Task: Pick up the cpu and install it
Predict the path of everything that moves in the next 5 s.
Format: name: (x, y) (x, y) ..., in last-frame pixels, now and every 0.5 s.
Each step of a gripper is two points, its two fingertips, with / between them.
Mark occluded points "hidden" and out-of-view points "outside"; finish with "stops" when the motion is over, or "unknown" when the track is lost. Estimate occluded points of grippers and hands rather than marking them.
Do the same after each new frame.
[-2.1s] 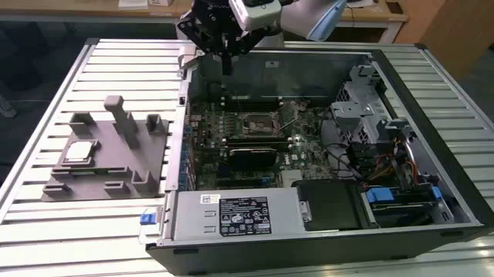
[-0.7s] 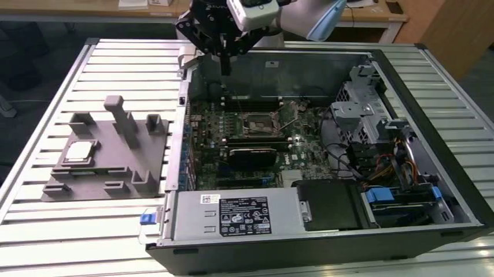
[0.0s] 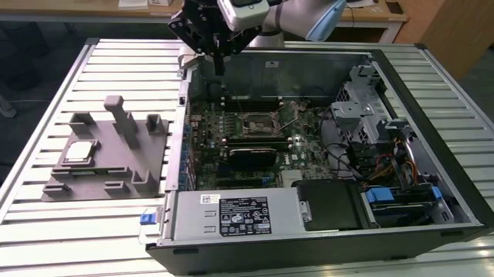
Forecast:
gripper: (221, 72)/(220, 72) (216, 72)/(216, 72) (212, 72)/(211, 72) (208, 72)/(208, 72) (204, 72)/(204, 72) (200, 72)/(199, 72) (195, 72)/(195, 72) (190, 72)/(190, 72) (185, 72)/(185, 72) (180, 72)/(180, 72) (175, 72)/(174, 72)

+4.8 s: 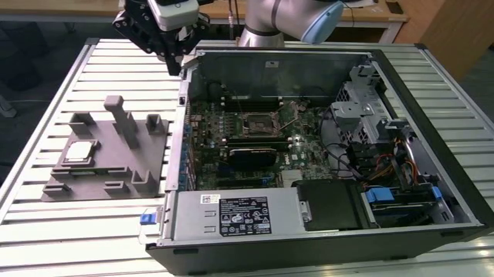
gripper: (177, 72)/(176, 72) (171, 72)/(171, 72) (166, 72)/(166, 72) (162, 72)/(161, 72) (157, 72)/(157, 72) (153, 72)/(153, 72) (148, 72)/(148, 72) (144, 73)/(144, 73) (141, 74)/(141, 74) (138, 75)/(137, 75) (134, 76)/(134, 76)

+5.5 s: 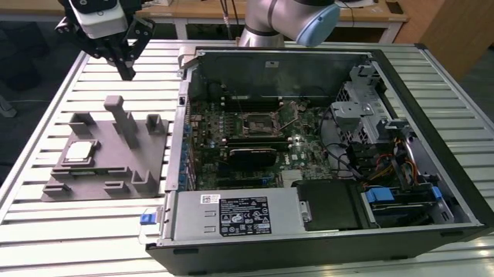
gripper: (130, 77)/(130, 77) (126, 78)/(125, 78) (121, 80)/(120, 80) (115, 81)/(115, 81) (109, 83)/(109, 83) (104, 85)/(104, 85) (100, 86)/(100, 86) (96, 88)/(96, 88) (91, 90)/(91, 90) (87, 92)/(86, 92) (84, 95)/(83, 95)

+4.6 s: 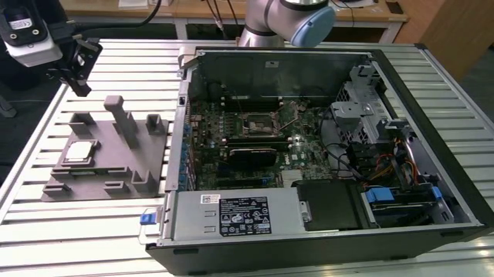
gripper: (86, 93)/(86, 93) (83, 96)/(83, 96) (82, 99)/(82, 99) (81, 103)/(80, 103) (80, 105)/(79, 105) (79, 106)/(79, 106) (79, 106)/(78, 106) (78, 106)/(78, 106) (77, 108)/(76, 108) (75, 109)/(75, 109) (73, 112)/(73, 112)

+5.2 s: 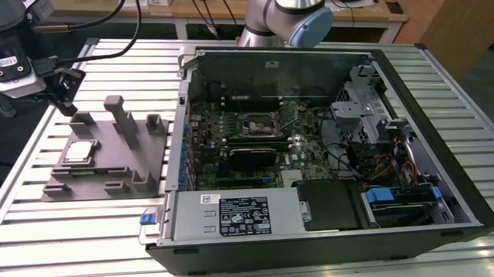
gripper: (72, 113)/(72, 113) (71, 115)/(71, 115) (70, 119)/(70, 119) (70, 123)/(69, 123) (69, 126)/(69, 126) (67, 129)/(67, 129) (68, 133)/(68, 133) (69, 137)/(69, 137) (71, 140)/(71, 140) (73, 142)/(73, 142) (74, 144)/(74, 144)

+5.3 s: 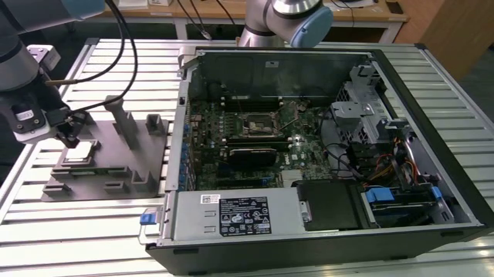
gripper: (75, 145)/(75, 145) (77, 145)/(76, 145) (78, 146)/(78, 146) (79, 148)/(79, 148) (80, 149)/(79, 149) (80, 149)/(79, 149) (83, 149)/(75, 149) (87, 149)/(71, 149) (91, 149)/(67, 148) stops

